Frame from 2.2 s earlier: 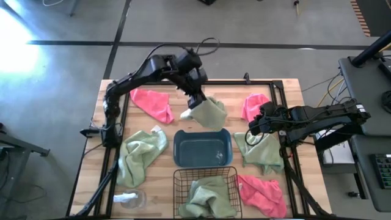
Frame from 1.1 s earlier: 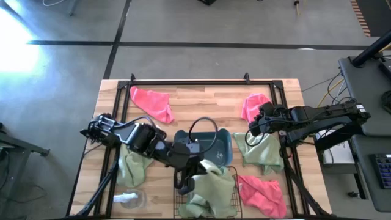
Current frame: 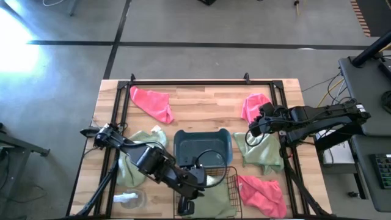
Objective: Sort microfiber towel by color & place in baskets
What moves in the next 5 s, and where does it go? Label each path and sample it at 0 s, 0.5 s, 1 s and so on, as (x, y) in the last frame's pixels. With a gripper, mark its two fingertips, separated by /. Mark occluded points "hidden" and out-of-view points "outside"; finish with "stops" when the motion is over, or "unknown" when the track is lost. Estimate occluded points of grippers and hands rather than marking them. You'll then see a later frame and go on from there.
robot's left gripper: (204, 192)/(204, 195) (188, 170)/(188, 175) (182, 158)/(183, 164) (166, 150)/(167, 155) (145, 137)/(146, 142) (133, 138)/(135, 142) (136, 146)/(138, 149) (138, 148)/(140, 152) (139, 147)/(143, 153) (136, 147)/(141, 153) (138, 150)/(139, 151)
robot's right gripper: (255, 119)/(257, 117) (255, 120)/(257, 119) (260, 124)/(262, 123) stops

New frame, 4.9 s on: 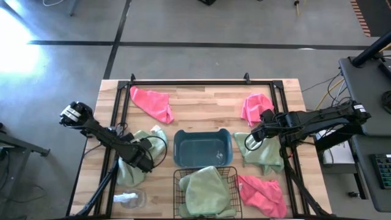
light green microfiber towel: (139, 155) (140, 156) (157, 154) (172, 162) (186, 183) (196, 195) (201, 195) (208, 193) stops
robot's left gripper: (138, 149)/(139, 151) (148, 153)/(148, 153) (170, 148)/(170, 148) (177, 142)/(177, 142) (192, 175)/(192, 175) (192, 201)/(192, 201) (204, 185)/(204, 185) (216, 191)/(216, 191) (216, 188)/(216, 191) (211, 186)/(211, 190) (198, 195)/(199, 199)

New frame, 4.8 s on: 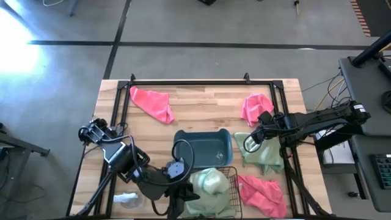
light green microfiber towel: (261, 150) (261, 150) (261, 150) (261, 150) (261, 150) (261, 150) (261, 150) (261, 150) (260, 151) (260, 151) (245, 143)
robot's left gripper: (200, 192)/(200, 196) (195, 203)/(195, 207) (191, 193)/(191, 197) (194, 189)/(196, 196) (208, 178)/(209, 187) (209, 175)/(210, 184) (209, 175)/(210, 184) (208, 175)/(210, 184) stops
robot's right gripper: (259, 127)/(261, 126) (259, 128)/(261, 127) (259, 129)/(260, 128) (258, 129)/(260, 128) (255, 127)/(256, 125) (274, 130)/(275, 128) (272, 136)/(274, 132) (269, 139)/(272, 133) (264, 141)/(266, 135) (263, 142)/(264, 139) (261, 140)/(261, 140)

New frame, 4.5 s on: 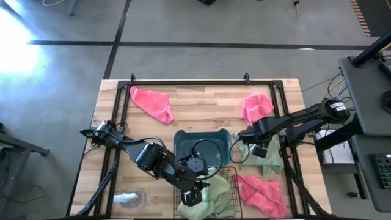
light green microfiber towel: (260, 151) (245, 143) (231, 136) (221, 146) (215, 168) (213, 189) (211, 196) (211, 196) (212, 195) (216, 194) (221, 192)
robot's left gripper: (208, 175)/(210, 184) (206, 174)/(207, 183) (195, 169)/(197, 178) (183, 158)/(185, 166) (183, 150)/(185, 159) (184, 147)/(186, 156) (184, 148)/(186, 156) (184, 150)/(185, 159) (182, 156)/(182, 165) (180, 161)/(180, 170) (179, 162)/(180, 171)
robot's right gripper: (263, 142)/(264, 139) (261, 140)/(261, 140) (242, 131)/(242, 131) (230, 135)/(230, 134) (229, 162)/(229, 161) (226, 197)/(226, 197) (219, 199)/(219, 199) (214, 195)/(214, 195) (214, 196)/(214, 193) (227, 203)/(227, 197) (234, 187)/(235, 183)

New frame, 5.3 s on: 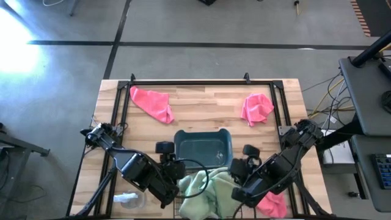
robot's left gripper: (179, 162)/(179, 171) (181, 159)/(180, 167) (172, 134)/(174, 144) (149, 115)/(153, 122) (133, 102)/(138, 107) (127, 103)/(131, 107) (139, 113)/(143, 117) (137, 108)/(142, 111) (145, 108)/(150, 112) (150, 106)/(155, 110) (161, 107)/(165, 111)
robot's right gripper: (232, 171)/(233, 168) (229, 154)/(230, 150) (238, 133)/(239, 130) (243, 122)/(245, 119) (240, 102)/(242, 101) (235, 93)/(237, 91) (230, 98)/(232, 96) (230, 99)/(231, 98) (230, 100)/(231, 99) (229, 102)/(231, 100) (229, 104)/(230, 102)

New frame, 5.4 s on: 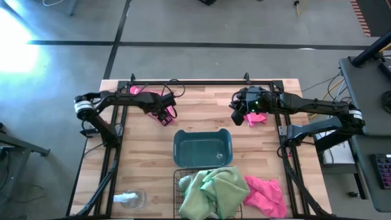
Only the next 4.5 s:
pink microfiber towel: (153, 104) (154, 105) (162, 106) (171, 108) (182, 111) (195, 125) (199, 142) (203, 146) (204, 150) (205, 153)
robot's left gripper: (159, 110)/(162, 114) (159, 114)/(163, 118) (162, 116)/(163, 117) (168, 116)/(168, 116) (182, 104)/(182, 104) (189, 118)/(189, 118) (195, 133)/(195, 133) (202, 138)/(205, 142) (197, 123)/(199, 128) (193, 114)/(195, 119)
robot's right gripper: (230, 105)/(231, 103) (230, 106)/(231, 104) (230, 106)/(231, 104) (230, 106)/(231, 104) (230, 106)/(231, 104) (230, 106)/(231, 104) (231, 109)/(232, 107) (232, 112)/(233, 110) (234, 113)/(235, 111) (246, 112)/(248, 109)

